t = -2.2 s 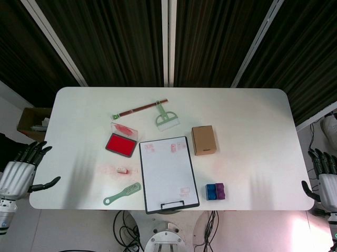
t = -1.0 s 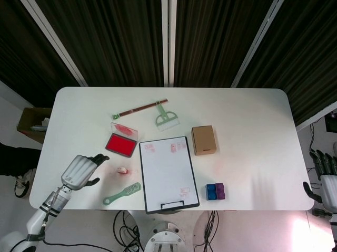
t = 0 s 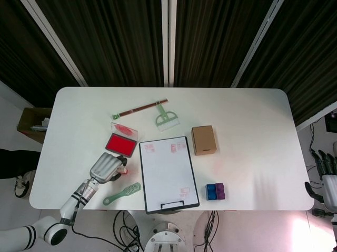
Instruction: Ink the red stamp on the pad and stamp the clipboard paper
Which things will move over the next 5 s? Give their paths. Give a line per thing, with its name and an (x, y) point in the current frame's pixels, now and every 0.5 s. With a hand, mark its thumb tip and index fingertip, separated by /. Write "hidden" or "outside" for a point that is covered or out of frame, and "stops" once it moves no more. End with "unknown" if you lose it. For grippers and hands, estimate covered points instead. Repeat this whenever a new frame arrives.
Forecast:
small white and red stamp: (122, 171) (122, 171) (122, 171) (121, 169) (121, 164) (120, 147) (120, 143) (121, 143) (121, 143) (123, 143) (135, 147)
left robot hand: (121, 175)/(125, 164) (121, 174)/(125, 165) (123, 173)/(125, 166) (122, 172)/(124, 166) (123, 168)/(124, 161) (122, 150)/(122, 143) (122, 146)/(122, 139) (123, 145)/(122, 138) (123, 145)/(122, 138) (126, 145)/(125, 138) (137, 150)/(137, 142)

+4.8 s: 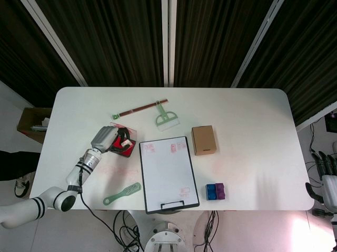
small white and red stamp: (126, 143) (147, 152) (151, 153) (153, 154) (153, 154) (153, 154) (150, 154) (135, 152) (114, 165) (115, 169) (114, 169)
left robot hand: (129, 146)/(128, 139) (149, 155)/(149, 148) (154, 155)/(154, 148) (156, 156)/(156, 149) (156, 156)/(156, 150) (156, 156)/(156, 150) (153, 157)/(152, 150) (138, 155)/(138, 148) (116, 167)/(115, 160) (117, 171)/(116, 164) (116, 172)/(115, 165)
right robot hand: (308, 184)/(313, 154) (308, 185)/(313, 155) (308, 184)/(314, 155) (309, 184)/(314, 154) (308, 185)/(314, 155) (308, 185)/(314, 156) (309, 185)/(315, 156) (306, 184)/(311, 154) (302, 184)/(305, 155) stops

